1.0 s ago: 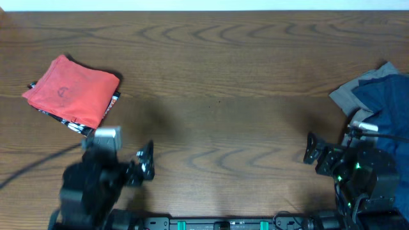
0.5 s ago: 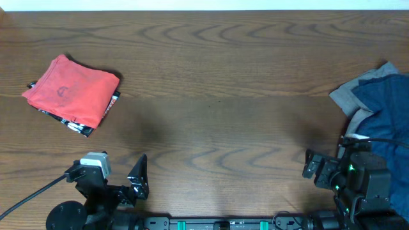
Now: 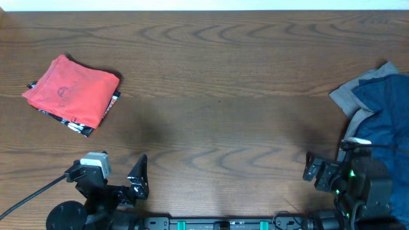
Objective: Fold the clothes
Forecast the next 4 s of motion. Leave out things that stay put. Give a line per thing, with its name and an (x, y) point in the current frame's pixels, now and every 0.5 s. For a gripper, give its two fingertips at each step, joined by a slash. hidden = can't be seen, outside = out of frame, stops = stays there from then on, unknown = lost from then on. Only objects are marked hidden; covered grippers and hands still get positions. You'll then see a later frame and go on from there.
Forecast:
robot's left gripper: (108, 152)/(145, 155) (109, 152)/(146, 156) (109, 152)/(146, 156) (109, 152)/(146, 156) (106, 154)/(144, 156) (102, 145)/(135, 139) (104, 137)/(136, 131) (104, 134)/(135, 128) (104, 134)/(135, 128)
robot's right gripper: (309, 151)/(346, 159) (303, 130)/(338, 131) (296, 128)/(329, 128) stops

